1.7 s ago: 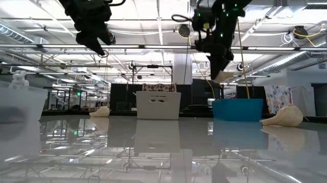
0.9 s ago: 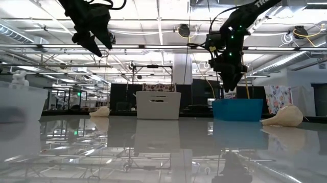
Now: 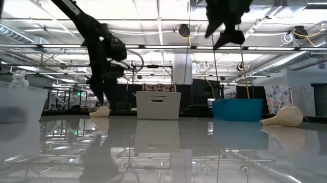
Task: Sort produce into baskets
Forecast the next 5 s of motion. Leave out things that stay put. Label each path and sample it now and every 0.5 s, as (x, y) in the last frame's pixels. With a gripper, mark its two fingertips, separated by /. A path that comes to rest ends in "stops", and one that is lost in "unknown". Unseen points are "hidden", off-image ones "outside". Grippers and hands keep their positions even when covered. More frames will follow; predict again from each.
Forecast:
beige conch shell: (101, 112) (100, 112) (99, 112) (111, 101) (167, 72) (219, 74) hidden hidden hidden hidden hidden
robot's left gripper: (102, 102)/(110, 101) (99, 113)/(106, 113) (100, 113)/(105, 113) (107, 107)/(111, 105) (169, 63)/(172, 56) (222, 65)/(227, 60) (230, 84)/(236, 82) (218, 74)/(228, 71) (172, 24)/(175, 16) (139, 29)/(139, 16) (133, 36)/(134, 21)
robot's right gripper: (205, 40)/(213, 51) (203, 29)/(212, 41) (204, 28)/(212, 40) (206, 20)/(214, 35) (209, 13)/(217, 29) (226, 4)/(233, 24) (280, 12)/(289, 27) (292, 43)/(301, 50) (276, 57)/(286, 64) (279, 95)/(288, 98) (280, 114)/(288, 117)

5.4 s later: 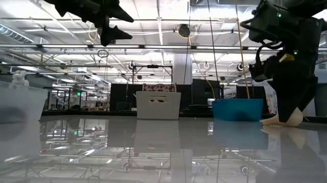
beige conch shell: (285, 117) (283, 113) (261, 97) (239, 80) (232, 80) hidden hidden hidden hidden hidden hidden
translucent plastic bin: (20, 103) (20, 103) (20, 103) (20, 103) (20, 103) (20, 103) (20, 103) (20, 103) (20, 102) (19, 98) (17, 91)
robot's left gripper: (132, 37)/(133, 22) (131, 36)/(132, 20) (131, 36)/(133, 20) (130, 37)/(131, 20) (124, 39)/(124, 21) (107, 32)/(105, 9) (30, 8)/outside outside outside outside outside
robot's right gripper: (282, 122)/(290, 124) (282, 121)/(286, 122) (220, 70)/(224, 74) (220, 73)/(226, 73) (224, 82)/(234, 80) (216, 80)/(229, 84) (186, 56)/(197, 66) (180, 49)/(189, 60) (178, 47)/(187, 57) (180, 49)/(188, 59) (180, 50)/(188, 59)

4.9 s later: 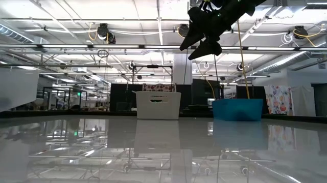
translucent plastic bin: (16, 87) (20, 103) stops
small brownish seashell: hidden hidden hidden (112, 50) (183, 67) (218, 74) (225, 82) hidden hidden hidden hidden
robot's left gripper: outside outside outside (111, 58)/(114, 54) (190, 66)/(194, 59) (225, 75)/(230, 70) (228, 83)/(234, 78) (203, 66)/(210, 59) (158, 51)/(161, 46) (151, 58)/(153, 52) (146, 59)/(148, 52)
robot's right gripper: (180, 50)/(188, 59) (180, 51)/(188, 59) (178, 48)/(187, 58) (201, 66)/(214, 75) (249, 71)/(270, 76) (315, 41)/outside outside outside outside outside outside

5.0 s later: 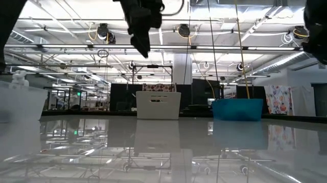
large white seashell: hidden (293, 76) (236, 74) (227, 85) hidden hidden hidden hidden hidden hidden hidden
robot's left gripper: (146, 59)/(148, 52) (125, 33)/(127, 25) (112, 51)/(118, 35) (112, 64)/(121, 46) (114, 60)/(123, 41) (113, 60)/(122, 41) (115, 59)/(120, 43) (119, 62)/(124, 50) (122, 61)/(127, 48) stops
robot's right gripper: outside (296, 79)/(318, 90) (230, 78)/(240, 79) (223, 90)/(231, 89) (222, 98)/(233, 97) (219, 96)/(231, 99) (221, 81)/(236, 88) (271, 63)/(294, 75) outside outside outside

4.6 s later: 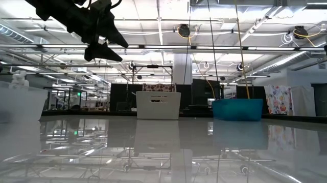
small white seashell: hidden hidden hidden (243, 81) (234, 86) hidden hidden hidden hidden hidden hidden
robot's left gripper: (122, 60)/(128, 47) (122, 60)/(128, 46) (122, 60)/(128, 46) (121, 61)/(129, 45) (119, 59)/(128, 40) (118, 57)/(127, 39) (125, 50)/(131, 31) (129, 31)/(132, 13) (119, 5)/outside outside (90, 17)/outside
robot's right gripper: outside outside (284, 83)/(289, 81) (235, 85)/(240, 83) (229, 90)/(234, 89) (227, 90)/(235, 90) (221, 69)/(230, 74) (219, 40)/(227, 51) outside/(202, 3) outside outside/(228, 5)

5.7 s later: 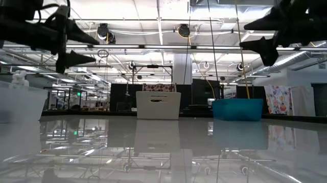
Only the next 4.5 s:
robot's left gripper: (97, 58)/(100, 43) (96, 61)/(98, 46) (92, 66)/(94, 52) (87, 77)/(91, 65) (87, 78)/(90, 67) (87, 78)/(90, 69) (88, 78)/(91, 66) stops
robot's right gripper: (243, 28)/(239, 44) (252, 30)/(247, 41) (252, 49)/(252, 49) (259, 62)/(259, 62) (256, 66)/(256, 66) (257, 76)/(257, 76) (246, 53)/(246, 53) (248, 68)/(248, 68) stops

